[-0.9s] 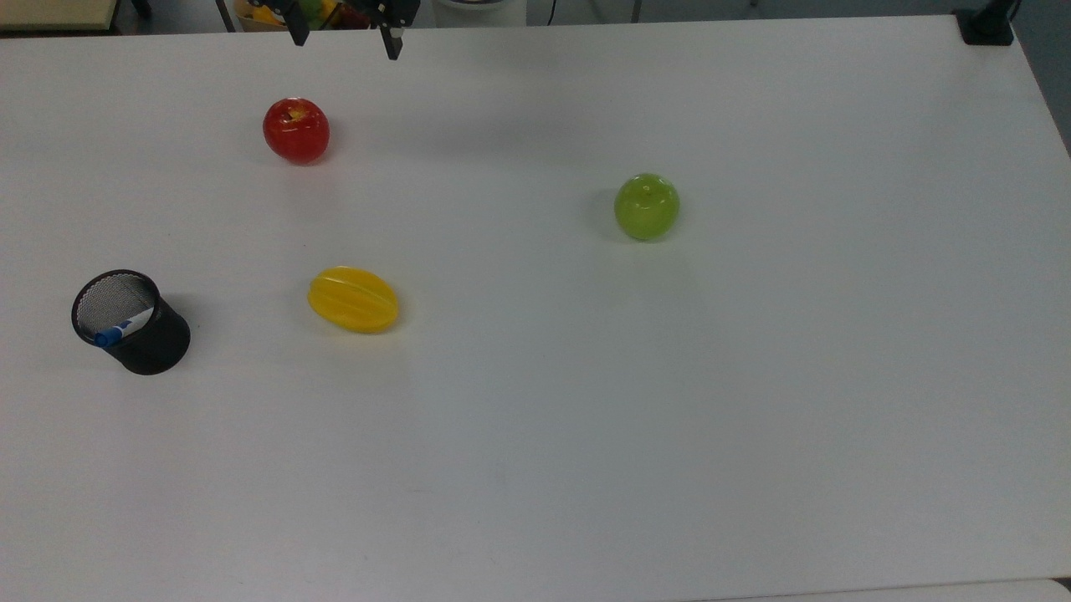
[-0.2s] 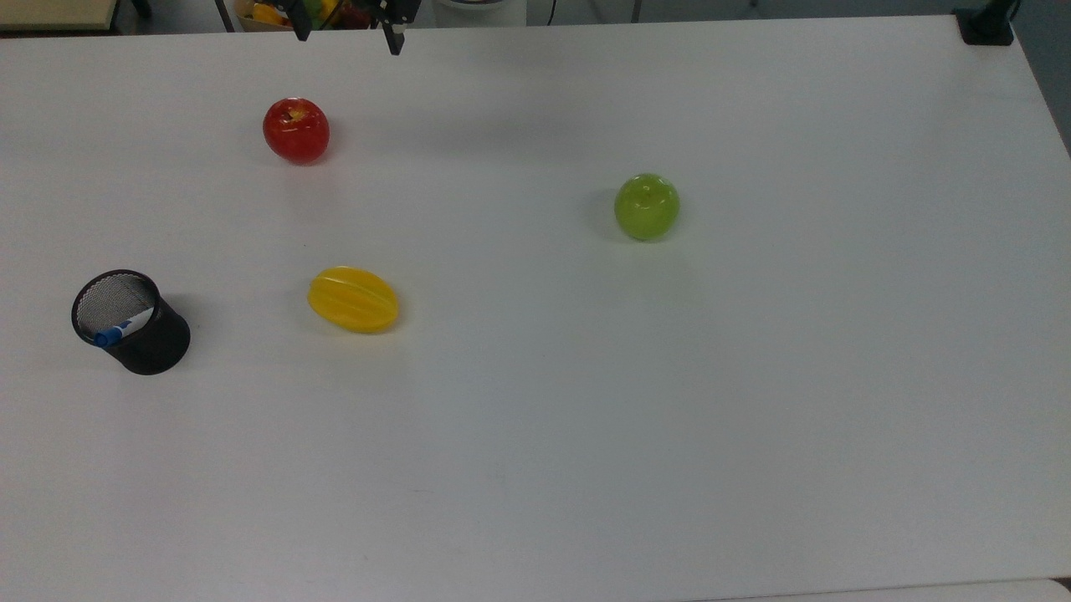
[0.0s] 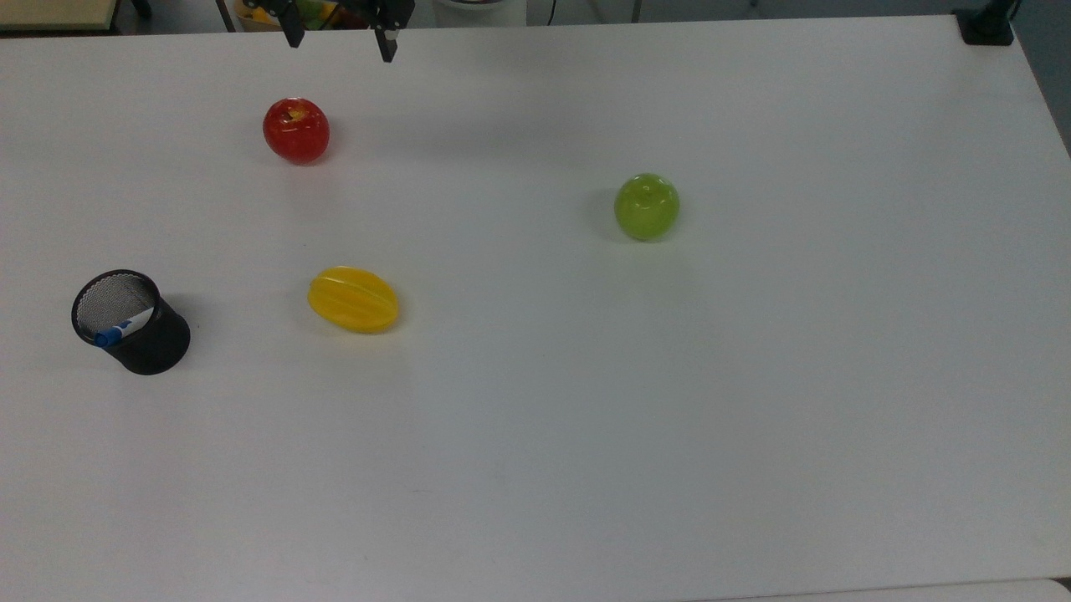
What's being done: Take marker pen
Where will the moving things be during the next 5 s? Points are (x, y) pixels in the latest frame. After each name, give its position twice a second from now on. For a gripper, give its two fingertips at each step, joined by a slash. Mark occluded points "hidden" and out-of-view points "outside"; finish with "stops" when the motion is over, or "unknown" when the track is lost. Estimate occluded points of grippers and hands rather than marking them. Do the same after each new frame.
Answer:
blue and white marker pen: (131, 324) (131, 324) (131, 324) (131, 324) (131, 324) (131, 324) (124, 325) (111, 326) (66, 307) (134, 272) (290, 206)
gripper: (300, 45)/(385, 58) (195, 146)/(277, 168) (105, 220)/(183, 249) (95, 283)/(169, 314) (73, 305)/(149, 335) (62, 325)/(126, 350) (81, 350)/(102, 358) (80, 351)/(94, 357) (17, 327)/(33, 334) (61, 299)/(77, 305) (258, 243)/(274, 245)

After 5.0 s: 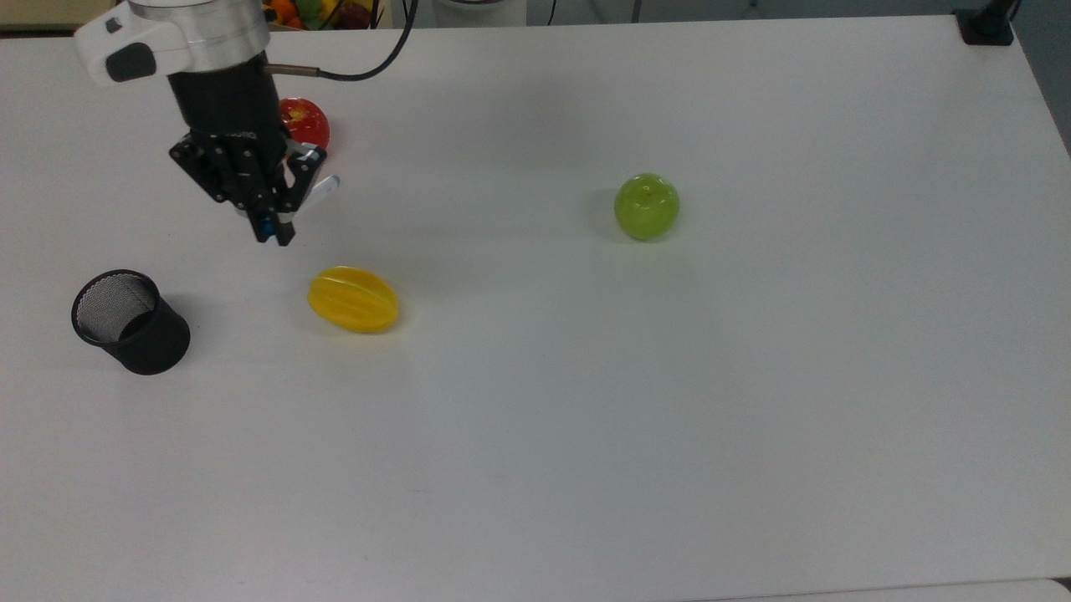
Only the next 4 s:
blue and white marker pen: (300, 202) (380, 166) (443, 176) (462, 193) (469, 204) (472, 222) stops
gripper: (266, 240)/(282, 242) (368, 207)/(383, 207) (433, 226)/(447, 225) (458, 245)/(472, 244) (462, 251)/(475, 251) (457, 258)/(485, 257) (449, 255)/(492, 254) (378, 161)/(460, 168) (305, 46)/(391, 58)

